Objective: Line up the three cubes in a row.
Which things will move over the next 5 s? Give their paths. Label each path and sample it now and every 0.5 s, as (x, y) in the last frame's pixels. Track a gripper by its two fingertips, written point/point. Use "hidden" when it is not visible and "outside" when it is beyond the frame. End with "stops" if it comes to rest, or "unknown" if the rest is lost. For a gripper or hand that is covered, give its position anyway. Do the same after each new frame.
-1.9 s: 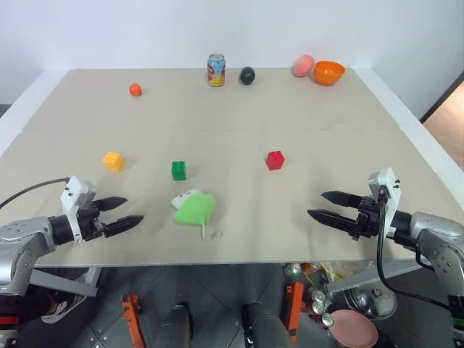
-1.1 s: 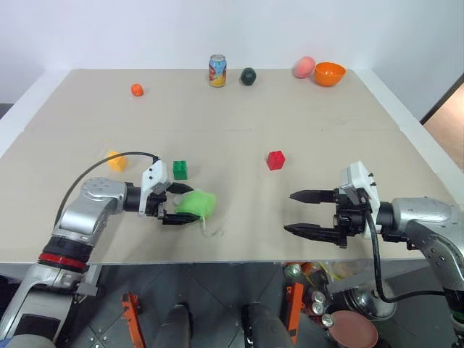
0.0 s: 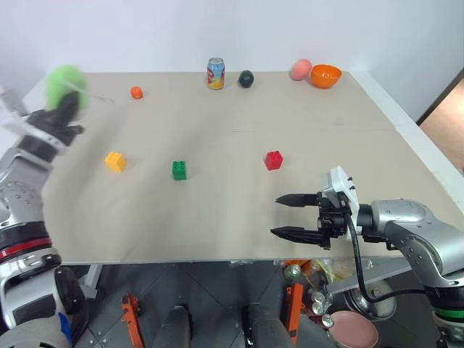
green and white plush toy: (67, 90) (9, 162) (21, 170) (33, 178) stops
red cube: (274, 160) (274, 160) (274, 160) (274, 160) (274, 160) (274, 160) (274, 160) (273, 159) (251, 178) (236, 197) (234, 199)
left gripper: (70, 93)/(78, 91) (12, 165)/(23, 164) (89, 149)/(107, 158) (166, 134)/(191, 152) (193, 176)/(206, 208) (195, 185)/(206, 218) (193, 190)/(204, 222) (189, 191)/(201, 223) (177, 189)/(187, 223) (161, 194)/(173, 229) (157, 197)/(170, 231)
right gripper: (275, 201)/(270, 231) (266, 199)/(262, 228) (274, 191)/(266, 217) (283, 183)/(269, 206) (289, 165)/(267, 180) (287, 157)/(266, 171) (281, 152)/(261, 166) (279, 151)/(264, 164) (252, 172)/(246, 188) (237, 190)/(234, 207) (234, 192)/(233, 210)

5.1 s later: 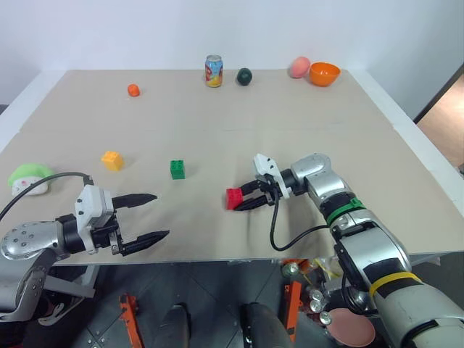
green cube: (179, 170) (179, 170) (179, 170) (179, 170) (179, 170) (179, 170) (179, 170) (179, 170) (180, 170) (183, 167) (190, 159)
left gripper: (157, 197)/(170, 231) (158, 194)/(170, 228) (159, 192)/(172, 227) (155, 193)/(170, 225) (152, 194)/(169, 224) (146, 194)/(166, 217) (142, 190)/(168, 199) (158, 178)/(186, 184) (170, 173)/(197, 177) (178, 168)/(200, 172) (185, 159)/(202, 162)
right gripper: (234, 191)/(233, 210) (237, 189)/(236, 207) (236, 189)/(235, 207) (247, 186)/(248, 206) (258, 183)/(261, 204) (272, 173)/(276, 196) (254, 166)/(257, 195) (244, 173)/(242, 201) (248, 162)/(239, 186) stops

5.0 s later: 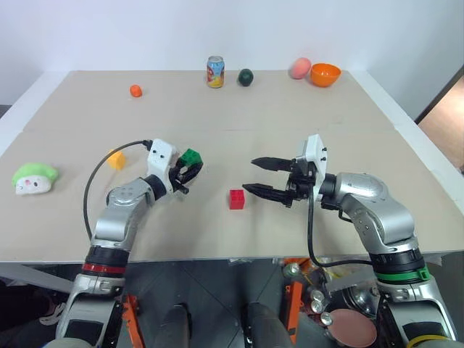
green cube: (190, 159) (193, 207) (205, 203) (201, 201) stops
yellow cube: (115, 160) (115, 160) (115, 160) (115, 160) (115, 160) (115, 160) hidden hidden (115, 160) (115, 160) (127, 167)
left gripper: (185, 159)/(202, 162) (195, 200)/(201, 217) (207, 196)/(213, 213) (203, 195)/(209, 211) (202, 195)/(209, 211) (205, 196)/(211, 212) (194, 187)/(198, 210) (172, 177)/(177, 207) (125, 175)/(147, 188) (102, 170)/(130, 176) (117, 172)/(142, 179)
right gripper: (251, 162)/(242, 186) (272, 167)/(263, 191) (291, 179)/(281, 202) (290, 178)/(279, 200) (285, 181)/(276, 202) (285, 181)/(275, 203) (282, 173)/(273, 196) (277, 161)/(269, 185) (250, 155)/(238, 176) (245, 150)/(234, 171) (249, 149)/(237, 171)

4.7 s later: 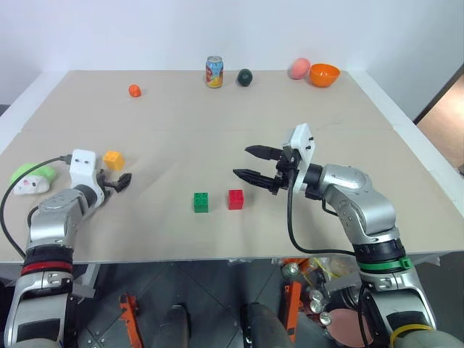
yellow cube: (115, 160) (135, 172) (156, 183) (167, 201) (173, 203) (169, 200) (167, 201) (167, 204) stops
left gripper: (102, 169)/(131, 173) (128, 174)/(149, 183) (153, 180)/(167, 192) (169, 194)/(176, 210) (176, 196)/(182, 214) (172, 193)/(178, 211) (170, 194)/(177, 212) (169, 197)/(176, 215) (173, 195)/(177, 217) (167, 188)/(171, 213) (134, 181)/(147, 199)
right gripper: (244, 149)/(233, 171) (251, 149)/(239, 171) (258, 148)/(246, 170) (271, 151)/(259, 173) (280, 153)/(268, 175) (286, 154)/(273, 175) (288, 153)/(275, 175) (289, 152)/(276, 174) (289, 150)/(277, 173) (289, 150)/(276, 171) (290, 150)/(274, 167)

